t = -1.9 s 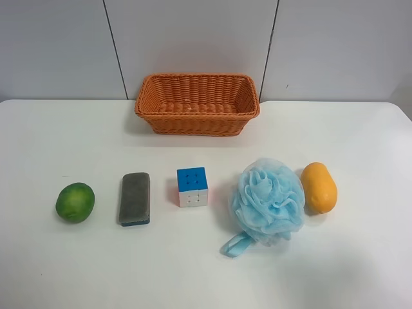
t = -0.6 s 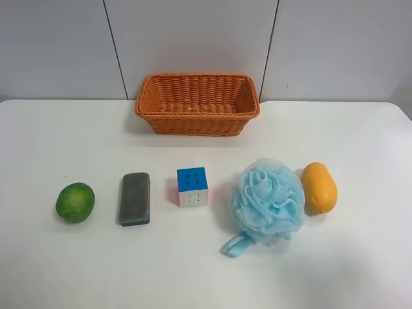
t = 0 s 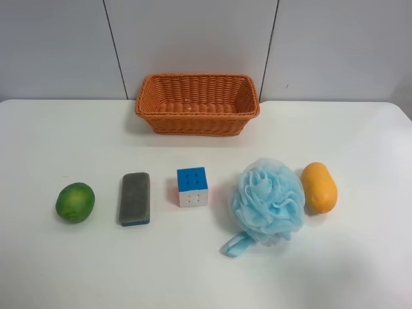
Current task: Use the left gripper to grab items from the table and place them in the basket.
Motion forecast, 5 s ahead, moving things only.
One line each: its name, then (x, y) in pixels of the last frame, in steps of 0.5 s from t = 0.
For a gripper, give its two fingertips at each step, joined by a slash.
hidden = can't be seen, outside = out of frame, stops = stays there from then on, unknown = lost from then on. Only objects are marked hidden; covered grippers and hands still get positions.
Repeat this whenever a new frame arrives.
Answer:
gray and blue board eraser: (135, 199) (135, 199) (135, 199) (135, 199) (135, 199) (135, 199) (135, 199) (135, 199) (134, 197) (135, 172) (146, 112)
black robot gripper: outside outside (10, 143)/(88, 140) (70, 163)/(134, 156) (91, 178)/(149, 170) (102, 192)/(157, 185) (107, 202)/(159, 195) (116, 204)/(155, 198) (120, 201)/(151, 196) (119, 174)/(152, 169) (129, 112)/(163, 108)

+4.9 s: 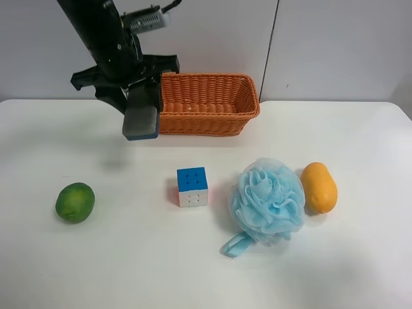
gray and blue board eraser: (142, 114) (163, 102) (184, 91) (193, 91) (195, 99) (196, 107) stops
black robot gripper: (126, 114)/(160, 110) (149, 99)/(179, 99) (172, 84)/(198, 89) (179, 74)/(208, 81) (175, 68)/(210, 76) (172, 62)/(213, 71) (138, 52)/(187, 61) (88, 53)/(145, 65) (15, 103)/(62, 121) (0, 129)/(8, 142) outside

